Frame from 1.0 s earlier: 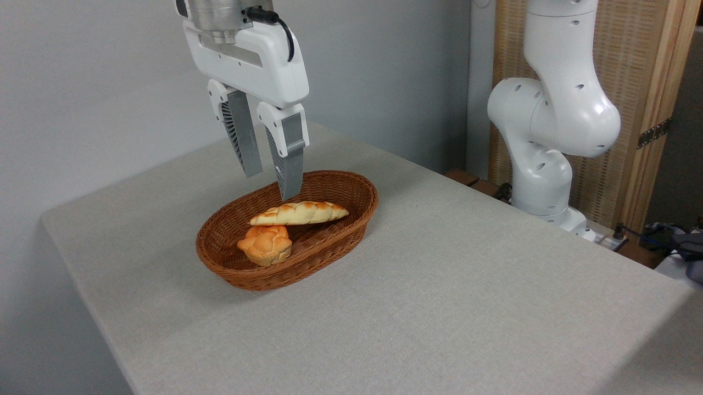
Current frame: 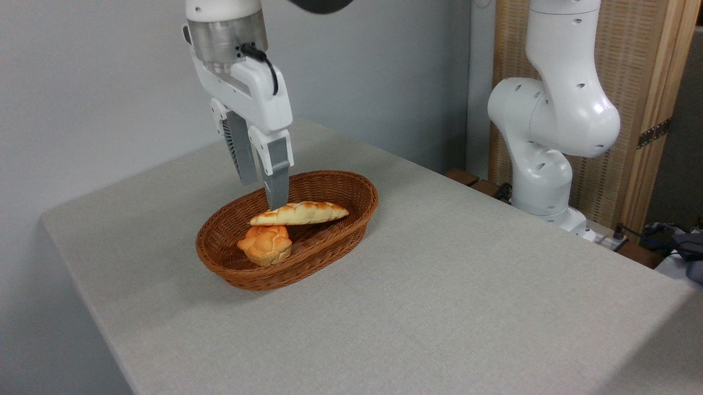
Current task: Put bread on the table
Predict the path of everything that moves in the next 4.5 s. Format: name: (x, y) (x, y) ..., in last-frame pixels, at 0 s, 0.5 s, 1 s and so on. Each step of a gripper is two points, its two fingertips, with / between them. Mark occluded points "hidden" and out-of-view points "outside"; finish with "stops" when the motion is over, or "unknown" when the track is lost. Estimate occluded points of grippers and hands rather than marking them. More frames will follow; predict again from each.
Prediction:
long golden bread: (299, 213) (299, 213) (300, 211) (301, 208) (304, 211) (314, 242) (325, 283) (338, 341) (347, 361) (355, 371)
robot gripper: (249, 182)/(277, 208) (271, 193)/(293, 216) (283, 199)/(302, 218) (291, 203)/(305, 216) (298, 210)/(310, 221) (307, 236)/(324, 252) (310, 251)/(333, 275) (306, 251)/(337, 285) (284, 217)/(318, 248) (258, 175)/(294, 200)

